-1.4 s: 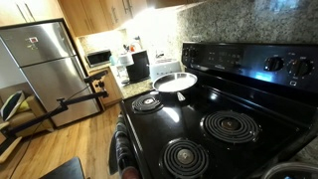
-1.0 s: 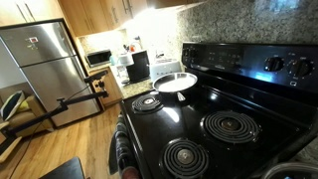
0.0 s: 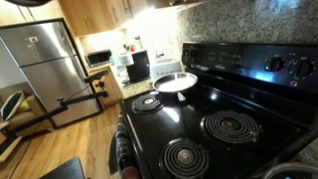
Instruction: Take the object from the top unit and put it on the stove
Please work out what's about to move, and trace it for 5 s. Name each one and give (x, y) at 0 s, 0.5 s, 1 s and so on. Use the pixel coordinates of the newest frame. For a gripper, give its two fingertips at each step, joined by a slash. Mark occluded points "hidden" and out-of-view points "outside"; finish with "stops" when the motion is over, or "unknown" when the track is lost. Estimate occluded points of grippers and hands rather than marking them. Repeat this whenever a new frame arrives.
dark spice bottle: (176, 0) hidden hidden (175, 1) (171, 13) (171, 18) (171, 16) (171, 16) (170, 17) stops
gripper: outside outside outside outside outside/(165, 5) outside/(165, 11) outside/(165, 10) outside/(165, 10) outside/(165, 10) outside/(165, 10) (174, 2)/(162, 13)

